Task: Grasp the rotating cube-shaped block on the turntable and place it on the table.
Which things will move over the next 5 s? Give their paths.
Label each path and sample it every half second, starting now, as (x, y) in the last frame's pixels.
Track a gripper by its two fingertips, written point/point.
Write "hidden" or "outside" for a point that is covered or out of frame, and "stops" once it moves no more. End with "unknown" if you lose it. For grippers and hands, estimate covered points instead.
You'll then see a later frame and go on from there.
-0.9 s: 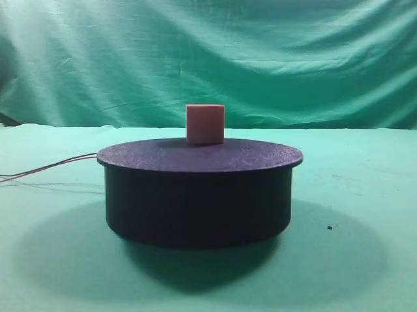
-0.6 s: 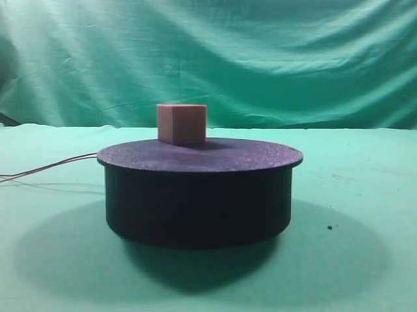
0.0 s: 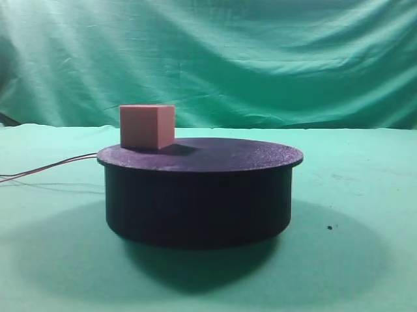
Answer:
pink cube block: (147, 127) (138, 131) (156, 135) (201, 137) (243, 135) (262, 130) (264, 116) (295, 70) (334, 116) (374, 162) (398, 189)
black robot gripper: outside outside outside outside (345, 32)/(416, 62) (245, 58)/(323, 81) (240, 115)/(303, 122) (267, 62)/(305, 64) outside outside outside

